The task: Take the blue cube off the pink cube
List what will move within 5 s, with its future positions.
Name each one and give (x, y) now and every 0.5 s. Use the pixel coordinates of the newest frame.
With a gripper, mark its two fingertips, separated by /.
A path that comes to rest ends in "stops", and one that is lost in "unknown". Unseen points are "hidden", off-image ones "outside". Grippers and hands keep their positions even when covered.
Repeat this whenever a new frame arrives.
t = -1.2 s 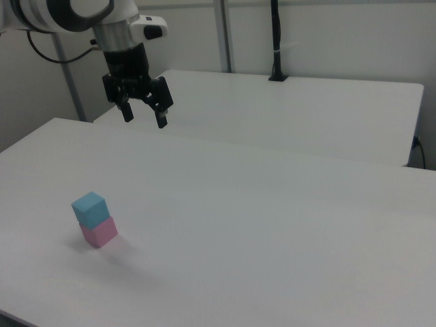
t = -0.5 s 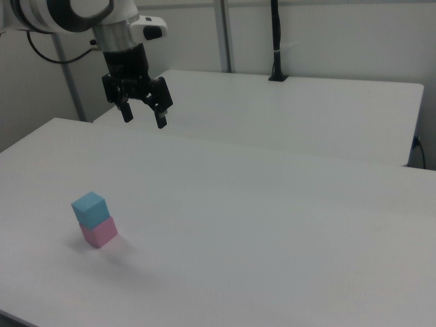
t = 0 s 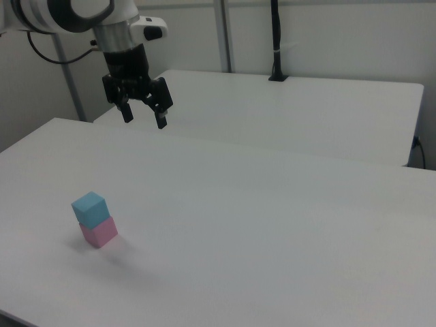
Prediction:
blue cube: (91, 210) (91, 210) (91, 210) (91, 210) (91, 209) (91, 209) (121, 215) (154, 223) (169, 226) stops
gripper: (162, 127)/(132, 122) (147, 136)/(114, 134) (119, 169)/(94, 162) (108, 190)/(86, 183) (96, 207)/(74, 201) (92, 211)/(78, 207) (120, 205)/(105, 203) (168, 217)/(152, 213) (177, 227)/(155, 223) (181, 204)/(153, 200) (150, 145)/(121, 135)

